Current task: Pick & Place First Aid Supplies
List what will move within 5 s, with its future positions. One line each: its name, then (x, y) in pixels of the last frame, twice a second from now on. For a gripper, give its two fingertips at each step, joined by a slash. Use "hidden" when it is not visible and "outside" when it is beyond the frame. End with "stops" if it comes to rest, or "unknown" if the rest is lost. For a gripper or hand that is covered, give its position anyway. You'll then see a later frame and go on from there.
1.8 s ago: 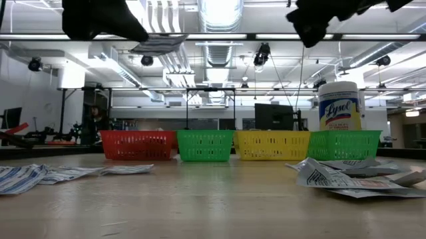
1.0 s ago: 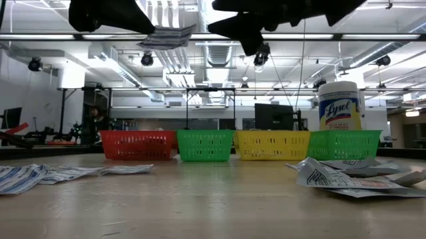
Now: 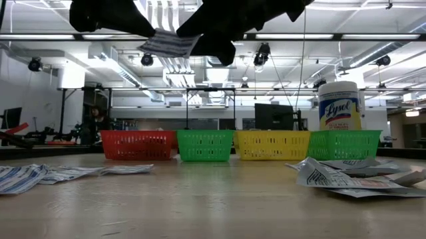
blue-striped white packet: (170, 44) (175, 45) (178, 50) (194, 67) (241, 96) (256, 102) (261, 106) (264, 121) (270, 133) hidden hidden
robot's left gripper: (154, 32)/(154, 32) (158, 30)/(158, 30) (158, 31)/(158, 30) (152, 29)/(158, 24) (135, 54)/(142, 51) (128, 67)/(135, 64) stops
robot's right gripper: (180, 35)/(182, 52) (180, 40)/(181, 47) (181, 42)/(181, 42) (199, 70)/(199, 70) (248, 95)/(248, 95) (255, 100)/(255, 100) (257, 97)/(257, 97) (261, 117)/(261, 117) (267, 131)/(267, 131) (267, 134)/(267, 135) (274, 115)/(274, 118)

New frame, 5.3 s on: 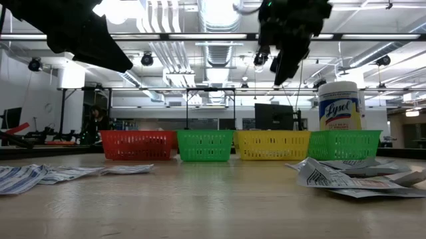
blue-striped white packet: (16, 179) (16, 179) (16, 179) (16, 179) (16, 179) (16, 179) (9, 157) (11, 161) (17, 146) (94, 70) (186, 39)
blue-striped white packet: (65, 174) (65, 174) (65, 174) (65, 174) (65, 174) (65, 174) (55, 158) (57, 159) (60, 174) stops
robot's left gripper: (126, 67)/(132, 64) (116, 78)/(118, 74) (80, 104)/(76, 95) (22, 133)/(15, 122) (6, 133)/outside (8, 160)/(2, 155) (5, 181)/outside (1, 185)/outside (17, 159)/(17, 159) (101, 88)/(101, 88) (176, 52)/(176, 52)
robot's right gripper: (279, 81)/(277, 86) (308, 38)/(303, 44) (327, 31)/(321, 38) (332, 29)/(323, 36) (335, 36)/(329, 41) (334, 33)/(326, 40) (334, 34)/(327, 40) (334, 34)/(327, 40) (333, 34)/(327, 40) (331, 31)/(325, 37) (309, 30)/(301, 42)

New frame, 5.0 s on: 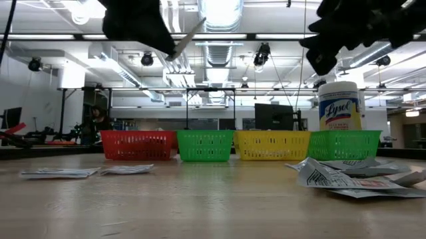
blue-striped white packet: (186, 39) (187, 51) (188, 62) (190, 68) (192, 74) (192, 74) (192, 72) (191, 74) (192, 74) (194, 74) (201, 72)
robot's left gripper: (176, 52)/(176, 52) (183, 60)/(183, 60) (179, 61)/(179, 61) (176, 71)/(176, 71) (176, 71)/(176, 71) (177, 71)/(177, 71) (178, 70)/(178, 70) (176, 72)/(176, 72) (177, 71)/(177, 71) (178, 71)/(178, 71) (182, 67)/(182, 67)
robot's right gripper: (309, 30)/(301, 42) (263, 30)/(257, 45) (220, 47)/(218, 60) (198, 57)/(199, 68) (198, 68)/(199, 78) (207, 66)/(209, 75) (204, 68)/(206, 78) (205, 61)/(206, 72) (204, 61)/(205, 72) (201, 66)/(202, 76) (200, 70)/(202, 78)

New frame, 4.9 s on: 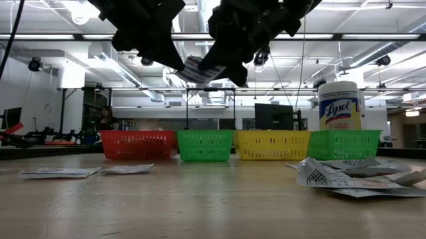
blue-striped white packet: (200, 72) (202, 74) (212, 85) (246, 96) (267, 106) (268, 116) (269, 126) hidden hidden hidden hidden
robot's left gripper: (182, 67)/(182, 67) (183, 67)/(183, 67) (178, 64)/(184, 64) (163, 66)/(169, 67) (142, 77)/(147, 78) (135, 78)/(138, 78) (135, 78)/(138, 79) (135, 78)/(138, 79) (131, 85)/(133, 85) (98, 110)/(99, 108) (42, 128)/(46, 128)
robot's right gripper: (200, 69)/(202, 79) (201, 74)/(201, 74) (210, 84)/(210, 84) (261, 105)/(261, 105) (268, 104)/(268, 104) (270, 127)/(270, 127) (270, 128)/(270, 128) (273, 130)/(271, 132) (279, 103)/(276, 108) (280, 57)/(276, 63) (294, 29)/(290, 35)

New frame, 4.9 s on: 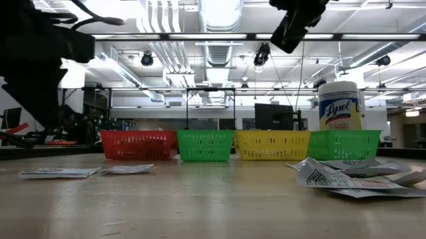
blue-striped white packet: hidden hidden hidden hidden hidden hidden hidden (12, 125) (61, 85) (128, 49) (169, 46)
blue-striped white packet: hidden hidden hidden hidden (3, 163) hidden hidden (25, 139) (6, 171) stops
robot's left gripper: (52, 126)/(57, 126) outside outside outside outside outside (23, 134)/(23, 134) (24, 112)/(24, 112) (79, 71)/(79, 71) (136, 40)/(136, 40) (169, 31)/(169, 31)
robot's right gripper: (290, 31)/(286, 36) (312, 26)/(306, 33) (329, 14)/(323, 20) (333, 18)/(327, 25) (330, 21)/(325, 26) (330, 19)/(324, 26) (330, 20)/(324, 26) (327, 25)/(322, 31) (315, 36)/(311, 41) (284, 38)/(280, 46) (251, 34)/(248, 43)

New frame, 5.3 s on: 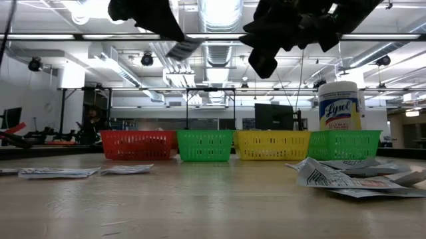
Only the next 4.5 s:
blue-striped white packet: (184, 48) (205, 53) (207, 54) (209, 54) (210, 63) (211, 68) (211, 69) (228, 81) (254, 94) (265, 99)
robot's left gripper: (182, 38)/(182, 38) (200, 43)/(200, 43) (201, 45)/(201, 45) (201, 45)/(201, 45) (200, 46)/(200, 46) (199, 48)/(199, 48) (198, 48)/(199, 48) (189, 34)/(197, 33) (166, 45)/(173, 46) (149, 67)/(155, 70)
robot's right gripper: (243, 31)/(240, 39) (238, 31)/(232, 42) (231, 35)/(227, 49) (220, 41)/(220, 55) (204, 64)/(207, 73) (206, 73)/(206, 75) (206, 73)/(206, 73) (216, 84)/(216, 84) (259, 101)/(259, 101) (264, 105)/(264, 105)

